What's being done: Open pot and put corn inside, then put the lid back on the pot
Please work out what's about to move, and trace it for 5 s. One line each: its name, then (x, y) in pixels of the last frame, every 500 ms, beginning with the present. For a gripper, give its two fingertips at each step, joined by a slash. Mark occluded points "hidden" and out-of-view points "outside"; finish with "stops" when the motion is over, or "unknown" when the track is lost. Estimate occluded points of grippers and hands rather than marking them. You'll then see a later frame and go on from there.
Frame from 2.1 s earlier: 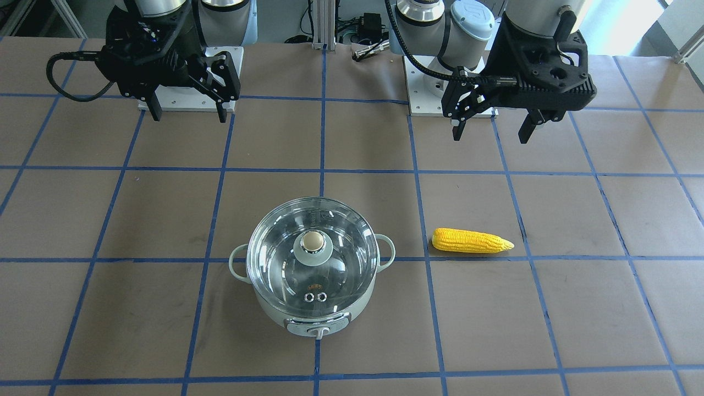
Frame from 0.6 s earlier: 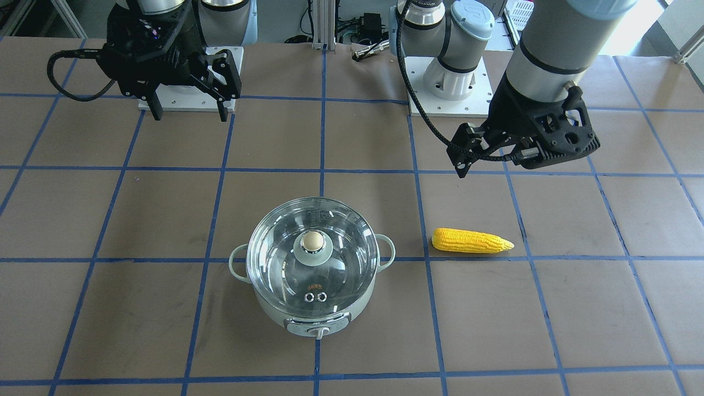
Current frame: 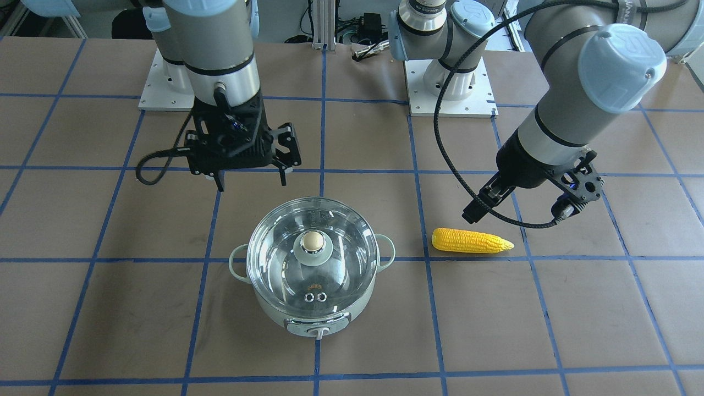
glass pot lid with knob: (312, 256) (312, 256) (312, 256) (312, 256) (312, 256) (312, 256) (312, 256) (281, 235) (237, 205) (194, 175) (185, 167)
yellow corn cob: (471, 241) (471, 241) (471, 241) (471, 241) (471, 240) (471, 240) (471, 239) (466, 232) (460, 222) (453, 212) (413, 226)
robot's left gripper: (497, 190)/(469, 219) (497, 187)/(483, 223) (489, 203)/(486, 243) (479, 216)/(486, 256) (470, 226)/(477, 264) (464, 220)/(469, 257) (462, 226)/(466, 253) (467, 222)/(469, 236) (495, 212)/(498, 229) (458, 206)/(461, 224) (375, 207)/(377, 225)
robot's right gripper: (282, 186)/(225, 190) (337, 250)/(285, 252) (336, 261)/(287, 262) (334, 261)/(291, 260) (332, 258)/(292, 257) (324, 256)/(298, 255) (325, 256)/(299, 255) (314, 243)/(286, 242) (259, 216)/(229, 214) (200, 170)/(170, 168) (189, 159)/(158, 157)

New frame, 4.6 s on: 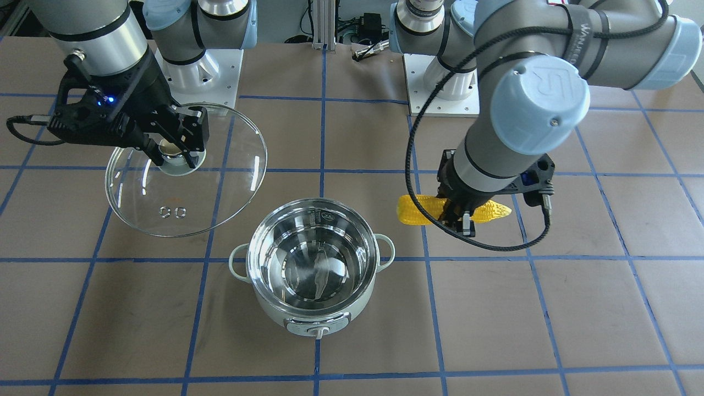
yellow corn cob: (452, 210) (405, 230) (357, 249) (324, 263) (318, 267) (315, 272) (315, 277) stops
robot's left gripper: (442, 204)/(445, 222) (363, 212)/(364, 229) (325, 244)/(327, 261) (314, 261)/(317, 277) (308, 263)/(311, 280) (308, 266)/(311, 282) (308, 251)/(316, 290) (312, 235)/(319, 280) (359, 225)/(364, 272) (432, 217)/(432, 262) (484, 170)/(466, 210)

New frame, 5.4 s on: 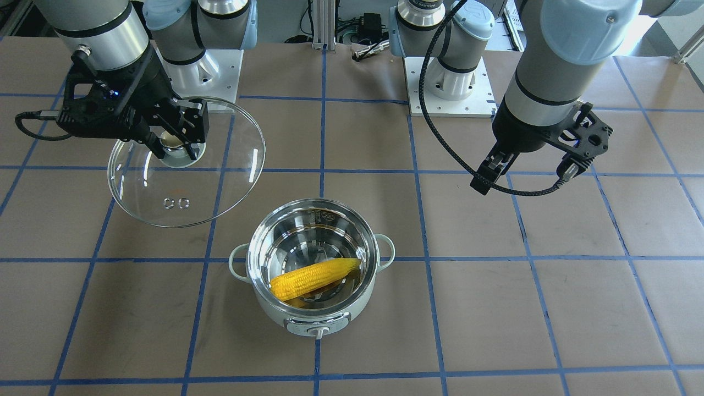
glass pot lid with knob: (187, 162) (240, 197) (274, 219) (293, 229) (312, 239) (318, 247) (316, 254) stops
robot's left gripper: (509, 154)/(481, 190) (520, 151)/(477, 175) (513, 149)/(461, 155) (506, 141)/(453, 142) (509, 148)/(454, 149) (507, 155)/(454, 156) (507, 157)/(453, 158) stops
robot's right gripper: (195, 157)/(164, 156) (229, 184)/(199, 183) (313, 225)/(286, 224) (336, 233)/(310, 232) (333, 237)/(306, 236) (332, 239)/(306, 238) (330, 249)/(304, 248) (325, 253)/(300, 252) stops

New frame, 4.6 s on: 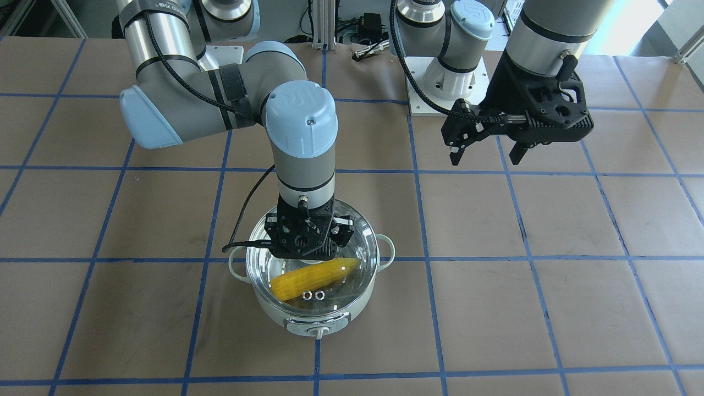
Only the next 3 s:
robot's right gripper: (324, 255)/(299, 254) (324, 257)/(299, 255) (334, 254)/(286, 252) (289, 224)/(234, 220) (217, 140)/(156, 135) (211, 120)/(151, 116) (210, 120)/(150, 117)

